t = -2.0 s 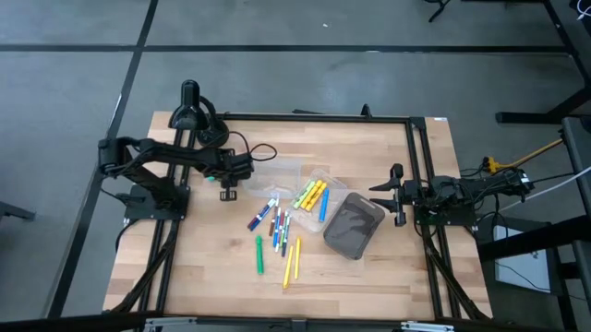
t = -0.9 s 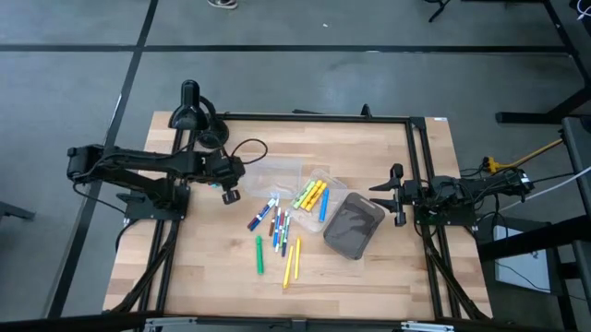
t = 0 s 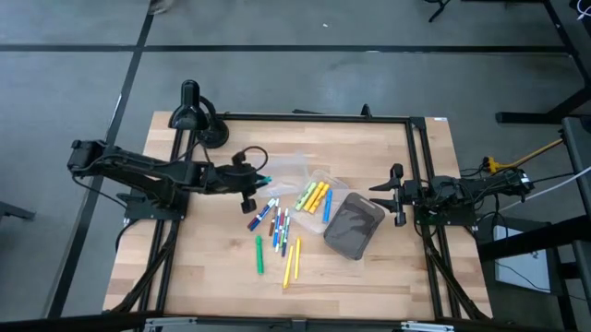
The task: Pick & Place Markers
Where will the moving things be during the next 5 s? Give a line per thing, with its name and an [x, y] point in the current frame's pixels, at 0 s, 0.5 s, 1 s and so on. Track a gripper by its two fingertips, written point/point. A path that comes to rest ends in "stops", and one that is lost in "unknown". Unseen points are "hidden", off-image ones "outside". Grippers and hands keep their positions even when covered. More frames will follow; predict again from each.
light blue highlighter: [260, 183] [272, 184] [279, 188] [279, 188] [294, 196] [319, 208] [325, 206] [319, 201] [314, 196] stops
robot's left gripper: [267, 179]/[267, 183] [277, 182]/[277, 186] [284, 186]/[283, 191] [284, 187]/[283, 191] [298, 196]/[297, 200] [325, 205]/[325, 209] [329, 199]/[330, 204] [327, 198]/[328, 202] [327, 194]/[327, 197] [322, 193]/[322, 196] [322, 196]/[323, 199]

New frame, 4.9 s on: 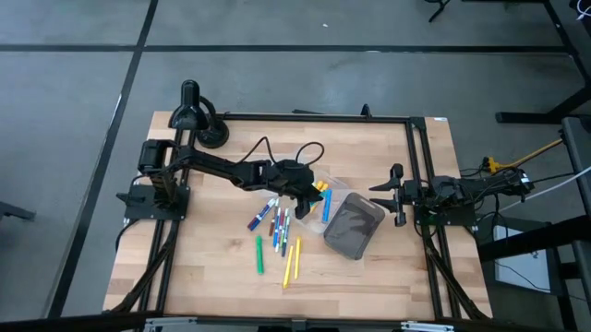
robot's left gripper: [322, 196]/[323, 199] [322, 190]/[323, 195] [320, 200]/[320, 208] [309, 243]/[308, 250] [297, 265]/[295, 271] [280, 253]/[280, 258] [268, 259]/[265, 263] [264, 252]/[260, 258] [258, 251]/[251, 258] [264, 251]/[257, 257] [266, 252]/[258, 258]

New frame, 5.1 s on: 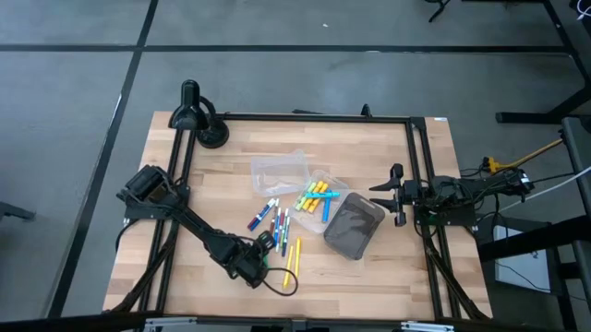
green highlighter: [263, 255] [267, 259] [269, 273] [297, 267] [326, 262] [340, 229] [349, 199] [338, 187] [328, 178] [326, 184] [324, 190]
robot's left gripper: [267, 252]/[259, 258] [267, 261]/[265, 263] [273, 273]/[271, 275] [300, 280]/[299, 283] [329, 260]/[328, 264] [350, 234]/[350, 238] [352, 193]/[352, 197] [341, 175]/[342, 178] [329, 175]/[330, 178] [327, 184]/[328, 187] [326, 190]/[327, 193]

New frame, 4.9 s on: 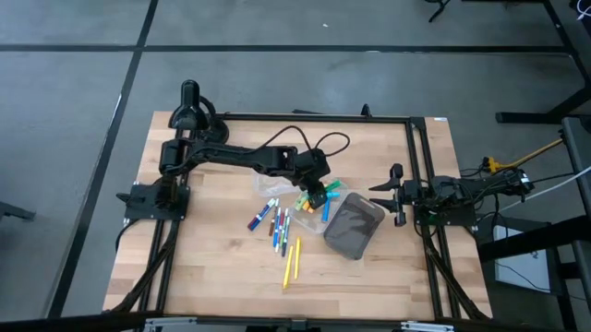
green highlighter: [324, 189] [324, 192] [322, 196] [320, 201] [318, 207] [315, 212] stops
robot's left gripper: [324, 190]/[325, 192] [325, 192]/[326, 194] [322, 196]/[323, 199] [319, 197]/[320, 199] [322, 194]/[324, 200] [325, 197]/[326, 203] [298, 221]/[296, 227] [264, 226]/[263, 233] [255, 209]/[257, 215] [259, 213]/[262, 218] [260, 209]/[264, 214]

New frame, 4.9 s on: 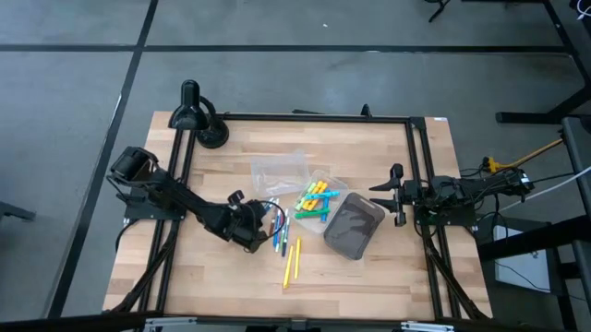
white marker with dark red cap: [264, 215] [264, 215] [264, 215] [264, 215] [264, 218] [263, 221] [264, 222] [272, 225] [279, 228] [286, 226] [292, 217]
white marker with blue cap: [261, 213] [261, 213] [261, 213] [261, 214] [262, 217] [265, 222] stops
robot's left gripper: [261, 209]/[264, 214] [259, 208]/[263, 212] [257, 210]/[260, 215] [257, 213]/[259, 215] [256, 214]/[257, 215] [257, 223]/[258, 225] [260, 224]/[261, 225] [270, 227]/[271, 228] [276, 229]/[277, 231] [282, 228]/[283, 230] [288, 217]/[289, 219]

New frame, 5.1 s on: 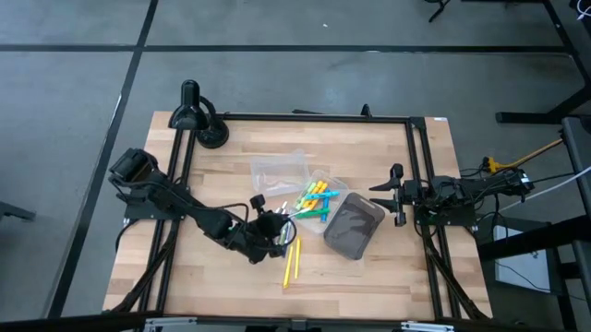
white marker with dark red cap: [293, 215] [292, 204] [292, 190] [292, 179] [288, 177] [283, 177] hidden hidden [280, 188] stops
robot's left gripper: [289, 216]/[289, 218] [290, 207]/[291, 209] [291, 187]/[292, 188] [292, 179]/[292, 180] [286, 176]/[287, 177] [280, 177]/[281, 179] [280, 176]/[282, 179] [286, 182]/[287, 185] [290, 212]/[291, 216] [278, 252]/[277, 255] [265, 252]/[265, 255]

